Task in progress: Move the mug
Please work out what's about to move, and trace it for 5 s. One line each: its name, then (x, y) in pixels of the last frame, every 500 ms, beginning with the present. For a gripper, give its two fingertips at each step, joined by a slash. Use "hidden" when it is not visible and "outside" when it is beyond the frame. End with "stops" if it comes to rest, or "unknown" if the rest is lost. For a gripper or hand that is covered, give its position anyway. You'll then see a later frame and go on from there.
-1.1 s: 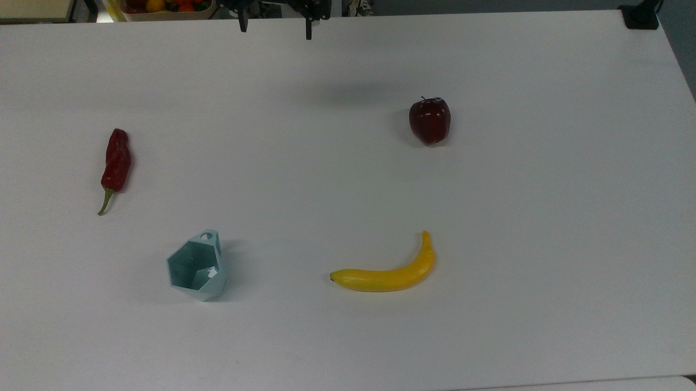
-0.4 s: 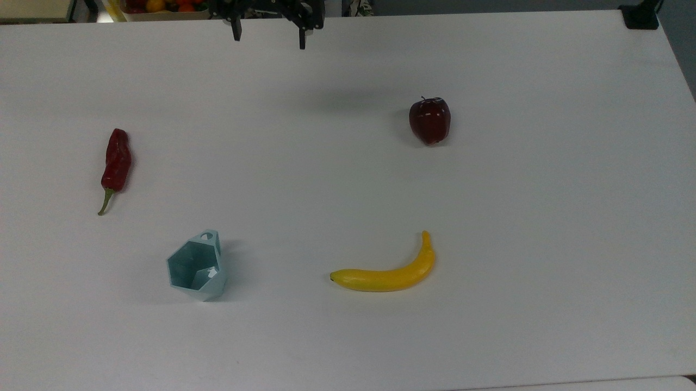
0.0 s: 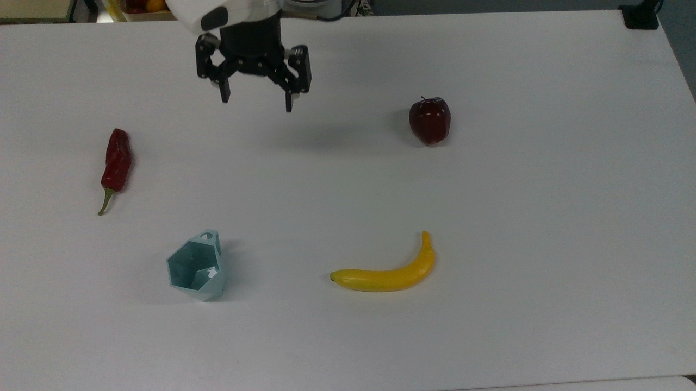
light blue hexagonal mug: (198, 267) (198, 267) (198, 267) (198, 268) (197, 268) (191, 266) (216, 211) (285, 151) (298, 145) (296, 139) (296, 139)
gripper: (230, 94)/(287, 102) (189, 163)/(243, 175) (175, 209)/(226, 221) (196, 236)/(237, 244) (207, 244)/(220, 247) (202, 243)/(215, 246) (217, 191)/(230, 193) (284, 129)/(296, 130) (295, 125)/(306, 125) (282, 112)/(312, 113) (273, 74)/(323, 76)

